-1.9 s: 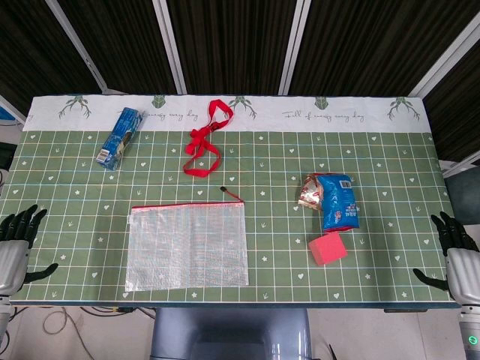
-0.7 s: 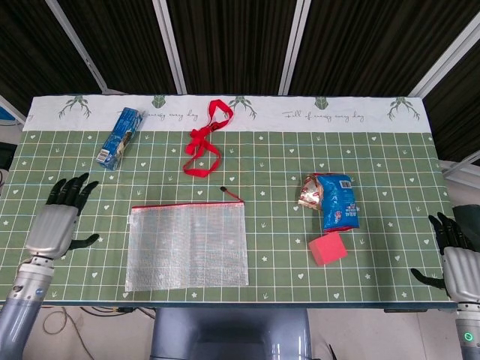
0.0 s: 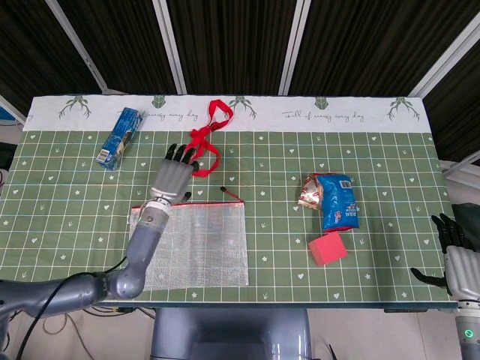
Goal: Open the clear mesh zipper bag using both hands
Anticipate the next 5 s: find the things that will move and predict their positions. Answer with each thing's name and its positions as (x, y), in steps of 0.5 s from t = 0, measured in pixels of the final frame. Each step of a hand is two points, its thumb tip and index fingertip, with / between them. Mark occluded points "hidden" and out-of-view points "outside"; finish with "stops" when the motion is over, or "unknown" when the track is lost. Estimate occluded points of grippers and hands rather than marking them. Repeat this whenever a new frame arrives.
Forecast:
clear mesh zipper bag: (187, 246) (187, 246) (187, 246) (187, 246) (187, 246) (190, 243) (210, 231) (224, 223) (235, 219) stops
left hand: (190, 193)/(197, 168) (217, 188)/(223, 172) (226, 189)/(232, 178) (226, 190)/(231, 184) (227, 189)/(232, 184) (244, 181)/(249, 173) (262, 166)/(268, 158) (273, 160)/(276, 153) (280, 157)/(283, 149) stops
right hand: (411, 268)/(432, 217) (410, 268)/(432, 217) (411, 268)/(433, 217) (411, 268)/(433, 217) (410, 268)/(433, 218) (408, 268)/(431, 217) (391, 257)/(413, 208) (343, 225)/(357, 188) (286, 208)/(295, 183) (273, 195)/(278, 181) (270, 190)/(275, 181)

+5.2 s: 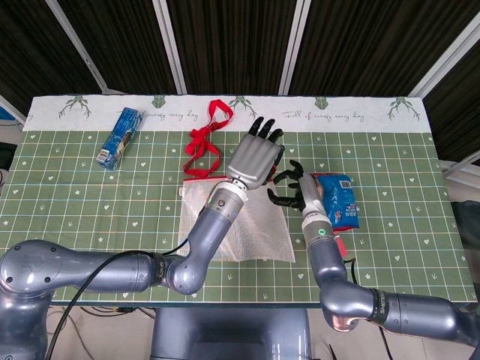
clear mesh zipper bag: (234, 220) (235, 220) (234, 220) (238, 217) (245, 215) (252, 211) (250, 193) (251, 179) (253, 171) (255, 172) (261, 178)
left hand: (280, 156)/(283, 148) (279, 156)/(283, 148) (278, 156)/(281, 148) (266, 157)/(269, 149) (255, 157)/(257, 149) (241, 156)/(243, 148) (211, 150)/(213, 143) (181, 146)/(182, 139) (158, 143)/(158, 137) (153, 144)/(153, 134) (153, 159)/(157, 123)
right hand: (269, 189)/(274, 182) (271, 184)/(275, 181) (271, 185)/(274, 182) (270, 181)/(273, 178) (272, 177)/(275, 174) (277, 172)/(280, 168) (293, 161)/(296, 158) (307, 155)/(311, 151) (318, 151)/(323, 147) (321, 152)/(326, 146) (311, 164)/(322, 143)

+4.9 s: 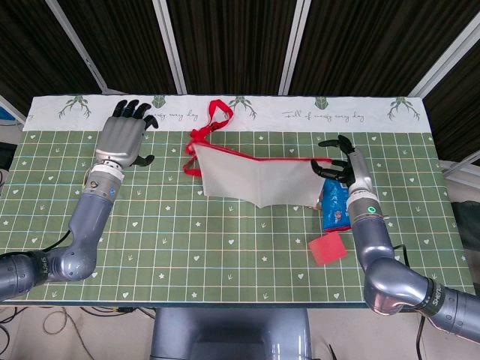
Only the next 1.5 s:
left hand: (154, 157)/(157, 126) (151, 168)/(155, 113) (119, 209)/(119, 151) (69, 259)/(65, 205)
right hand: (312, 160)/(318, 145) (305, 178)/(336, 134) (334, 214)/(355, 159) (392, 269)/(403, 214)

